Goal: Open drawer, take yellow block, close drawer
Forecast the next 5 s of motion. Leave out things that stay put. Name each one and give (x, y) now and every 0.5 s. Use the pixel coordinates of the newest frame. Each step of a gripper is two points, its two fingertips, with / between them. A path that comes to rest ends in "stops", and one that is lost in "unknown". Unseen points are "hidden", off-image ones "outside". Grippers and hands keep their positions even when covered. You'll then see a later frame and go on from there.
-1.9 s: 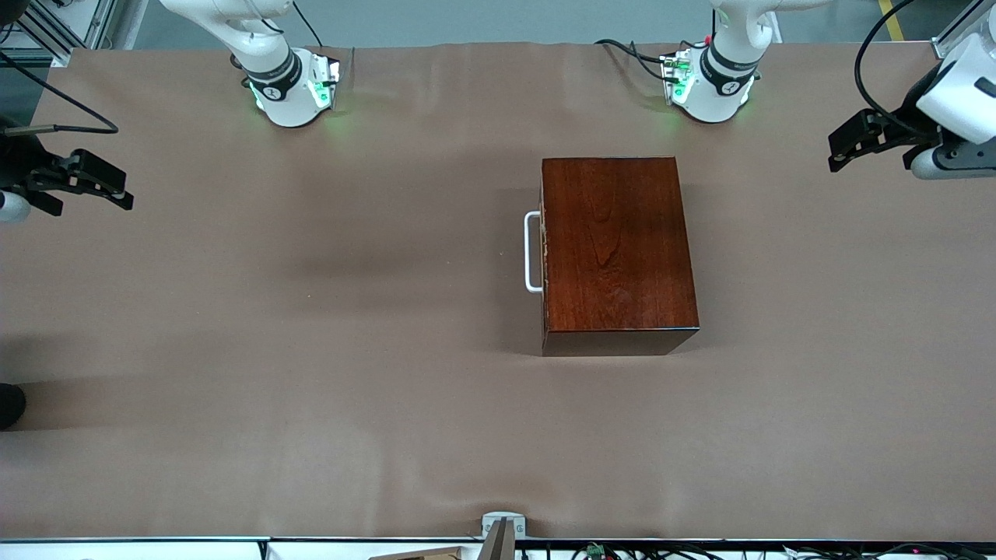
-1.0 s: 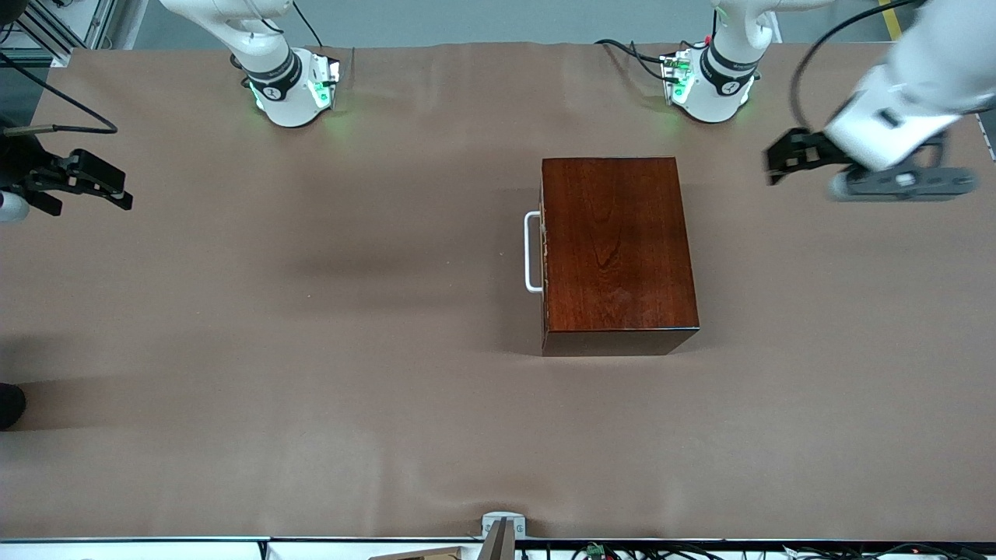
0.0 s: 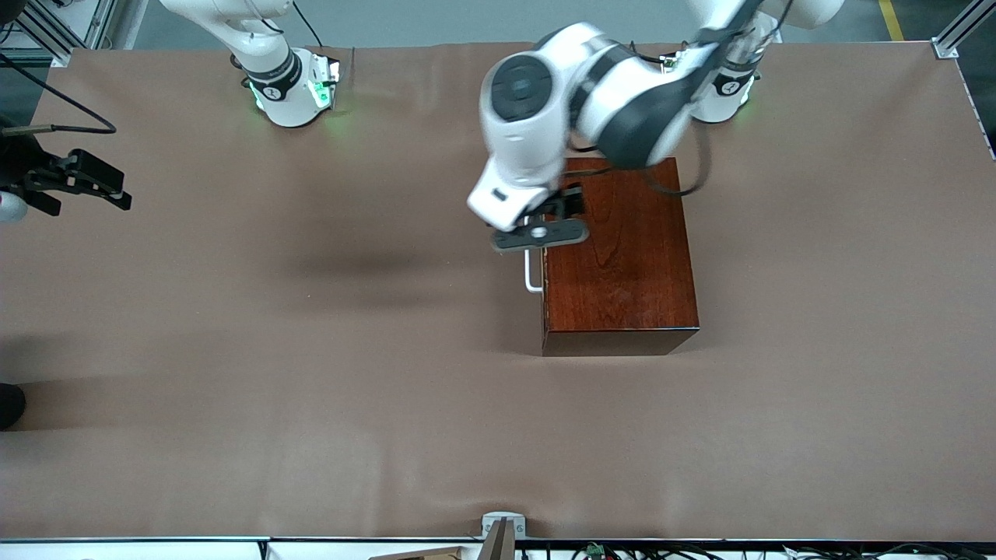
wooden drawer with white handle: (604, 254) (604, 254) (604, 254) (604, 254) (603, 254) (598, 254) (589, 254) (578, 254) (564, 254) stops
robot's left gripper: (509, 228)/(561, 221) (480, 240)/(524, 233) (486, 247)/(527, 237) (491, 251)/(531, 243) (487, 251)/(527, 244) (481, 252)/(521, 244) (474, 256)/(515, 247) (461, 258)/(502, 248) (447, 257)/(489, 248) stops

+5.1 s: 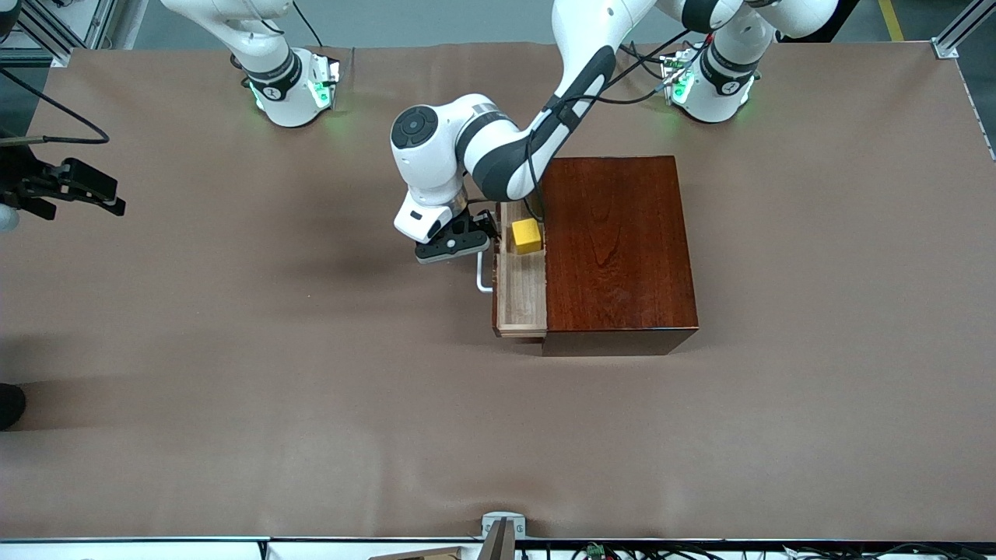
robot's left gripper: (440, 256)/(482, 246) (430, 255)/(472, 246) (418, 227)/(462, 216) (489, 178)/(544, 158) (699, 178)/(767, 167) (809, 198)/(876, 191) (838, 196)/(906, 192) (847, 196)/(915, 193) (836, 196)/(904, 193) (819, 195)/(887, 194) (820, 195)/(888, 194)
robot's right gripper: (56, 213)/(120, 209) (56, 213)/(120, 209) (56, 213)/(120, 209) (59, 213)/(123, 209) (126, 205)/(181, 209) (252, 183)/(298, 208) (323, 236)/(368, 258) (428, 222)/(457, 260) (498, 213)/(511, 254) (500, 215)/(509, 256) (507, 217)/(512, 244)

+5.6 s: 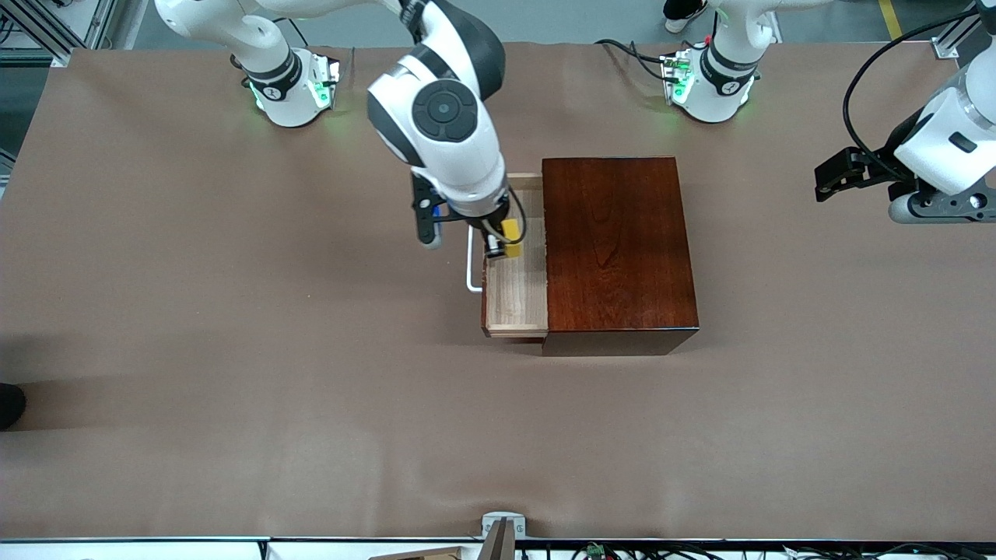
wooden drawer with white handle: (548, 254) (548, 254) (548, 254) (548, 254) (548, 254) (548, 254) (548, 254) (551, 254) (570, 254) (600, 254) (604, 254)
yellow block: (506, 236) (390, 252) (302, 274) (258, 293) stops
robot's left gripper: (821, 196)/(888, 195) (821, 196)/(889, 195) (813, 195)/(880, 196) (680, 181)/(742, 175) (515, 193)/(567, 176) (424, 233)/(465, 209) (410, 252)/(442, 226) (436, 261)/(464, 231) (459, 265)/(484, 232) (494, 277)/(516, 240) (496, 279)/(518, 242)
robot's right gripper: (495, 224)/(500, 251) (382, 227)/(394, 255) (270, 274)/(292, 292) (234, 297)/(258, 303) (239, 300)/(261, 302) (228, 295)/(264, 299) (180, 284)/(226, 285) (124, 265)/(183, 260) (92, 179)/(161, 171) (115, 186)/(179, 180) (94, 192)/(158, 182)

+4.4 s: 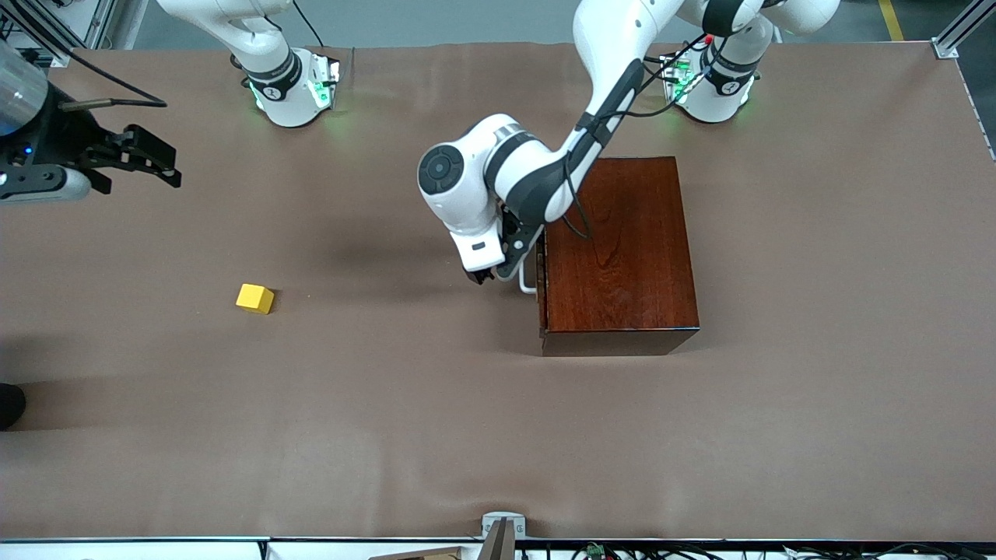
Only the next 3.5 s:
robot's left gripper: (490, 275)/(513, 239) (497, 279)/(519, 242) (485, 266)/(518, 229) (651, 261)/(702, 228) (799, 239)/(862, 221) (850, 212)/(914, 204) (827, 160)/(894, 156) (842, 158)/(911, 155)
robot's right gripper: (113, 187)/(177, 181) (99, 192)/(163, 182) (92, 192)/(156, 182) (93, 191)/(156, 182) (92, 190)/(156, 180) (88, 187)/(151, 179) stops

